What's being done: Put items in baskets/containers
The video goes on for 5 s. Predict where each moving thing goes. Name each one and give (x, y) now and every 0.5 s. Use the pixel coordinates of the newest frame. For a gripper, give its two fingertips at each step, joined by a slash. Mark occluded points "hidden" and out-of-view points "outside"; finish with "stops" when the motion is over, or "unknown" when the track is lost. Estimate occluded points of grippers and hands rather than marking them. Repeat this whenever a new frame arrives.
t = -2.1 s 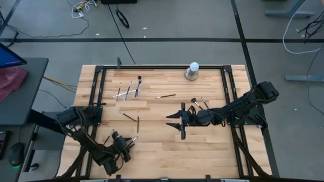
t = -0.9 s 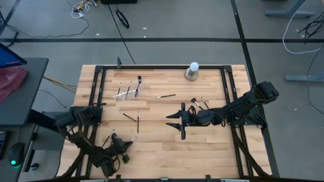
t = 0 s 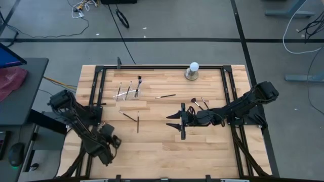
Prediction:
slim makeup brush: hidden hidden hidden (107, 131) (115, 132) (126, 134) stops
robot's left gripper: (107, 131)/(114, 134) (103, 129)/(110, 131) (100, 128)/(106, 131) (104, 129)/(107, 130) (115, 130)/(116, 131) (128, 135)/(128, 135) (127, 133)/(130, 137) (126, 131)/(128, 136) (129, 132)/(131, 135) (127, 131)/(128, 134) (127, 132)/(127, 133)

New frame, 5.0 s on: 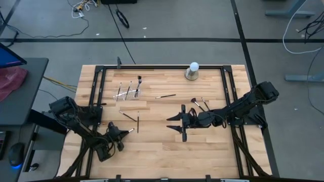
slim makeup brush: (127, 133) (127, 133) (129, 132) (133, 131) (137, 130) (140, 129) (148, 124) (151, 125) (149, 119) (133, 96) (123, 89)
robot's left gripper: (127, 132)/(127, 133) (128, 133)/(128, 134) (130, 131)/(130, 131) (140, 133)/(140, 133) (145, 128)/(145, 128) (145, 128)/(145, 129) (149, 123)/(151, 130) (156, 124)/(157, 128) (155, 123)/(155, 124) (135, 88)/(135, 88) (125, 82)/(125, 82)
robot's right gripper: (167, 126)/(167, 120) (167, 126)/(167, 120) (167, 126)/(167, 120) (157, 132)/(157, 126) (147, 128)/(148, 122) (147, 126)/(147, 126) (153, 123)/(153, 122) (154, 124)/(154, 124) (159, 121)/(159, 118) (165, 120)/(166, 116) (164, 120)/(165, 116)

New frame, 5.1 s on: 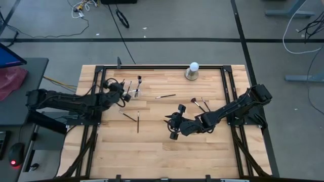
slim makeup brush: (96, 142) (96, 142) (96, 142) (96, 142) (96, 142) (96, 142) (97, 143) (97, 144) (104, 146) (114, 147) (115, 147)
robot's left gripper: (124, 82)/(125, 83) (122, 83)/(124, 84) (129, 88)/(131, 91) (123, 125)/(123, 125) (105, 126)/(105, 126) (99, 126)/(99, 126) (98, 128)/(98, 128) (96, 132)/(96, 132) (108, 135)/(108, 136) (107, 143)/(113, 148) (114, 146)/(117, 149)
robot's right gripper: (164, 120)/(165, 116) (164, 121)/(165, 118) (164, 121)/(165, 118) (164, 121)/(165, 118) (164, 123)/(165, 119) (164, 125)/(165, 121) (165, 128)/(166, 124) stops

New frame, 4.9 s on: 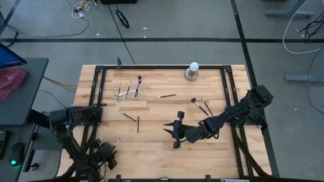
slim makeup brush: (114, 147) (117, 147) (118, 147) (124, 142) (127, 140) (126, 139) (124, 138) (125, 138) (129, 137) (135, 134) (140, 132)
robot's left gripper: (113, 145)/(117, 150) (119, 143)/(121, 145) (122, 144)/(122, 144) (128, 140)/(129, 140) (130, 135)/(131, 135) (124, 136)/(129, 141) (122, 138)/(124, 139) (124, 140)/(124, 140) (132, 135)/(132, 135) (141, 133)/(141, 134) (145, 133)/(145, 134)
robot's right gripper: (163, 128)/(164, 124) (163, 127)/(163, 123) (163, 127)/(163, 123) (163, 127)/(163, 123) (163, 127)/(163, 123) (163, 127)/(163, 123) (163, 127)/(163, 123) (163, 129)/(163, 125) (161, 135)/(161, 131) (147, 135)/(147, 129) (146, 132)/(146, 131)

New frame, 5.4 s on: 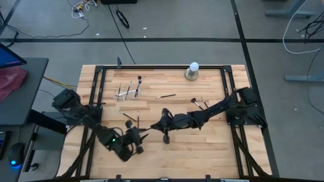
slim makeup brush: (145, 130) (148, 128) (149, 125) (133, 98) (128, 87) (126, 90) stops
large fluffy makeup brush: (199, 106) (199, 106) (199, 106) (199, 106) (199, 106) (199, 106) (199, 106) (199, 106) (198, 107) (193, 109) (188, 112)
robot's left gripper: (147, 129)/(149, 133) (152, 124)/(154, 128) (151, 123)/(151, 124) (137, 92)/(137, 93) (130, 83)/(130, 83) (128, 86)/(129, 87) (127, 87)/(129, 88) (133, 83)/(136, 87) (144, 103)/(144, 108) (150, 116)/(151, 121) (150, 117)/(150, 122)
robot's right gripper: (151, 128)/(151, 127) (153, 127)/(153, 127) (157, 123)/(157, 120) (162, 123)/(163, 120) (162, 123)/(162, 120) (162, 123)/(162, 120) (163, 123)/(163, 120) (178, 120)/(179, 117) (195, 110)/(199, 106) (197, 107)/(200, 104) (194, 110)/(194, 110)

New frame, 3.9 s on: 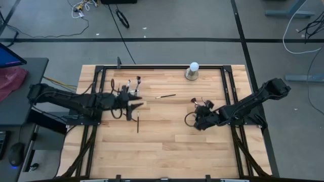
large fluffy makeup brush: (199, 106) (194, 109) (189, 111) (184, 114) (174, 134) (172, 138) (171, 139) (162, 127) (145, 97) (136, 83) (134, 84)
robot's left gripper: (143, 98)/(144, 103) (150, 115)/(150, 120) (150, 117)/(151, 122) (154, 121)/(154, 127) (166, 124)/(165, 133) (173, 134)/(169, 144) (175, 138)/(173, 143) (171, 133)/(171, 134) (142, 91)/(143, 92) (138, 77)/(138, 78) (137, 82)/(137, 83)
robot's right gripper: (193, 115)/(196, 110) (197, 107)/(201, 103) (196, 109)/(196, 108) (185, 116)/(185, 115) (177, 135)/(177, 135) (174, 140)/(174, 139) (174, 140)/(174, 139) (173, 134)/(172, 131) (173, 128)/(173, 124) stops

